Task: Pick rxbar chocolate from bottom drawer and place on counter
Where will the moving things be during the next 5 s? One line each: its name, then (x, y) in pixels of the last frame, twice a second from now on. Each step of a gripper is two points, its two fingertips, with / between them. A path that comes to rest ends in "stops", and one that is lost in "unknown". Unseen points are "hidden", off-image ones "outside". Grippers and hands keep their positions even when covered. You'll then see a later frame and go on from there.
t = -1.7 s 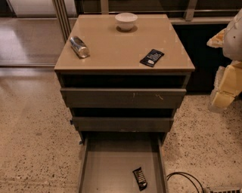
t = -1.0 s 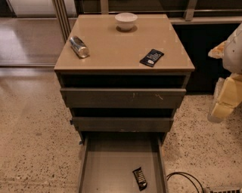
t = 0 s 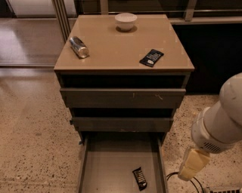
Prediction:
robot gripper: (183, 178)/(195, 118) (177, 189)/(191, 148) (174, 191)/(189, 159) (170, 191)/(184, 159) (156, 191)/(172, 156) (146, 191)/(162, 155) (140, 191)/(158, 158) (136, 191)/(155, 160) (136, 191)/(155, 160) (134, 191)/(154, 159) (127, 191)/(149, 159)

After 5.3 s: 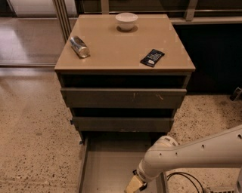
robot gripper: (127, 191)/(149, 159) (124, 191)/(148, 162) (122, 191)/(146, 164) (121, 191)/(145, 165) (119, 191)/(144, 165) (123, 191)/(148, 176) (124, 191)/(149, 179) (121, 191)/(148, 176) (121, 190)/(148, 174) (122, 188)/(150, 174) (124, 186)/(154, 176)

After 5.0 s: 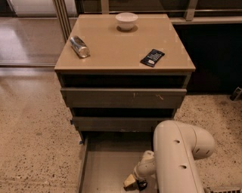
black rxbar chocolate bar: (140, 179) (140, 179) (140, 179) (138, 181) (135, 183) (133, 183) (132, 179) (130, 169) (127, 162) (125, 155) (122, 148)
robot gripper: (124, 186)/(154, 176) (124, 187)/(152, 177) (126, 186)/(147, 178) (128, 185)/(143, 179) (129, 185)/(138, 180) (129, 183)/(134, 180) (129, 179)/(133, 176) (126, 169)/(131, 166) (123, 161)/(128, 158) (120, 154)/(125, 151) (117, 146)/(121, 144)

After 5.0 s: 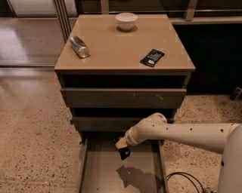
black rxbar chocolate bar: (122, 148) (122, 139) (123, 129) (120, 116) (117, 108) (118, 95) (116, 73) (113, 56) (108, 49) (104, 48) (103, 54)
robot gripper: (117, 146)/(121, 144) (117, 137)/(121, 135) (117, 128)/(121, 126) (114, 116)/(118, 113) (112, 107)/(116, 105) (112, 95)/(116, 93) (110, 74)/(115, 71) (108, 56)/(112, 53) (103, 48)/(108, 46) (99, 47)/(103, 45) (98, 52)/(103, 51)

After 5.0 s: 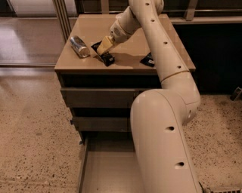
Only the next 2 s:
robot gripper: (98, 52)/(103, 51) (98, 52)/(102, 51) (99, 52)/(105, 51) (99, 52)/(109, 50) (96, 53)/(114, 50)

